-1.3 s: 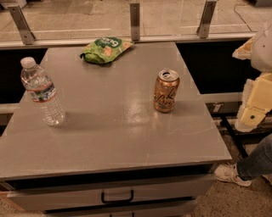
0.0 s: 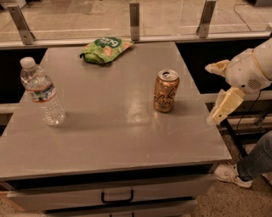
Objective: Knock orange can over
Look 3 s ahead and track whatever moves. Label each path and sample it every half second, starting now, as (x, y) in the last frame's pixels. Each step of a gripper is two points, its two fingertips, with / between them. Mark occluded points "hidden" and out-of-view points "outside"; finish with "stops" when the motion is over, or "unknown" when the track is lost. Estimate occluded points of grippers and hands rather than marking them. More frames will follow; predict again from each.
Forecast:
orange soda can: (166, 91) (166, 91) (166, 91) (140, 86) (119, 86) (121, 84) (129, 80)
robot gripper: (206, 68)/(210, 122) (186, 71)/(188, 117) (164, 71)/(164, 113) (134, 58)/(132, 99) (121, 49)/(115, 89) (143, 35)/(140, 81) (183, 7)/(177, 66)

